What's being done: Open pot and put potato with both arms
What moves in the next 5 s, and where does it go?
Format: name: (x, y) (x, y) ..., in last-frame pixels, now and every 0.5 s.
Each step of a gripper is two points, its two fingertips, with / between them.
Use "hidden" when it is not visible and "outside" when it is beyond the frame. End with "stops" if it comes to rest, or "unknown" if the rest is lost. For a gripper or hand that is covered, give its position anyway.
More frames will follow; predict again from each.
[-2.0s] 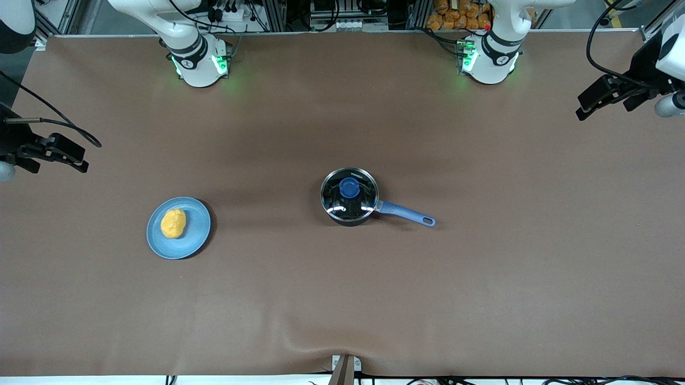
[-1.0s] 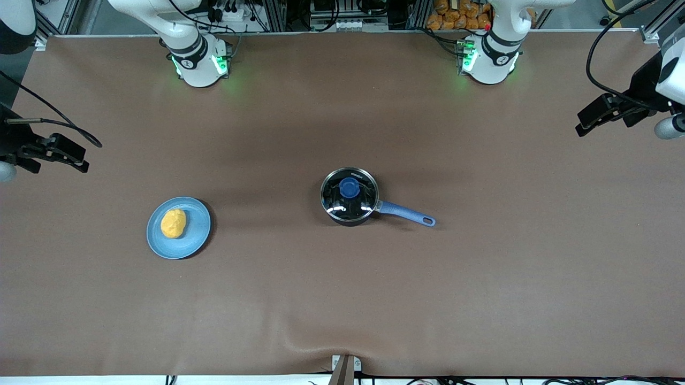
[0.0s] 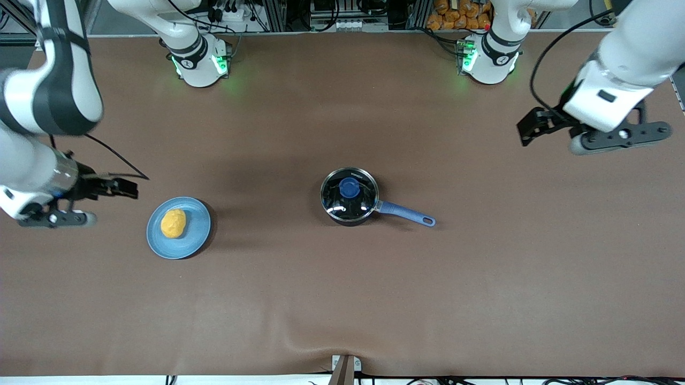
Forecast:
yellow potato: (173, 224) (173, 224) (173, 224) (173, 224) (174, 224) (173, 224) (183, 222) (206, 219) (229, 215) (244, 213) (253, 212)
robot's left gripper: (525, 143)/(569, 137) (471, 155)/(513, 148) (425, 168)/(466, 164) (391, 181)/(429, 180) (368, 195)/(403, 197) (351, 195)/(384, 198) (333, 187)/(364, 189) (332, 188)/(362, 187) (332, 188)/(362, 186) (336, 189)/(359, 187) (339, 190)/(357, 187)
robot's right gripper: (98, 196)/(135, 195) (132, 216)/(163, 216) (146, 222)/(174, 224) (160, 224)/(186, 226) (166, 225)/(187, 226) (167, 227)/(183, 228) (171, 225)/(188, 225) (201, 220)/(219, 223) (223, 217)/(240, 221) (237, 215)/(255, 219) (244, 214)/(262, 219)

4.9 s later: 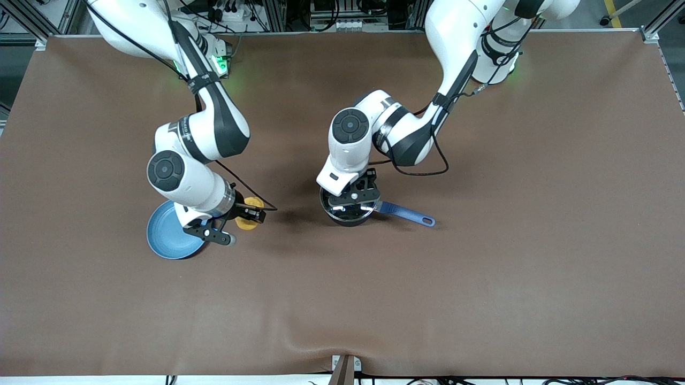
yellow potato: (250, 213) (267, 207) (286, 204) (320, 201) (341, 199) (349, 198) (352, 200) stops
glass lid with blue knob: (350, 194) (356, 192) (399, 193) (469, 204) (510, 211) (513, 217) (507, 221) (501, 226) stops
robot's left gripper: (339, 190)/(357, 187) (344, 186)/(364, 183) (390, 186)/(413, 184) (465, 200)/(489, 201) (511, 203)/(534, 207) (510, 211)/(530, 215) (504, 212)/(523, 216) (497, 221)/(515, 225) (500, 225)/(528, 230) (519, 221)/(552, 225) (556, 203)/(596, 204)
robot's right gripper: (243, 215)/(260, 219) (260, 209)/(277, 214) (282, 204)/(299, 209) (321, 196)/(339, 197) (333, 197)/(351, 198) (340, 199)/(358, 199) (345, 199)/(362, 199) (341, 199)/(367, 200) (338, 200)/(366, 201) (302, 194)/(333, 197) (203, 212)/(237, 218)

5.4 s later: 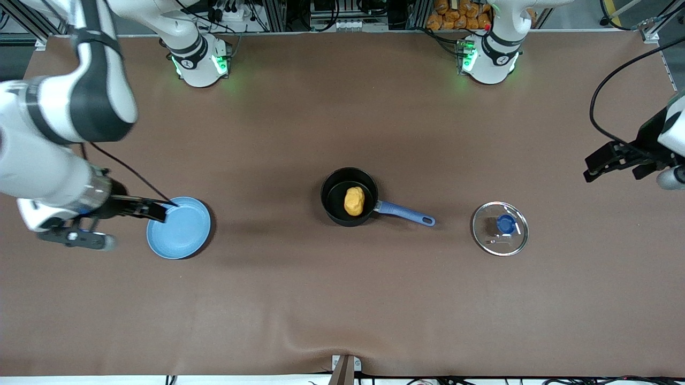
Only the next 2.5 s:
robot's left gripper: (588, 179)/(633, 176) (604, 141)/(654, 137) (583, 121)/(632, 119) (571, 118)/(618, 118) stops
robot's right gripper: (126, 213)/(162, 219) (64, 208)/(102, 212) (48, 176)/(87, 179) (41, 151)/(83, 153) stops

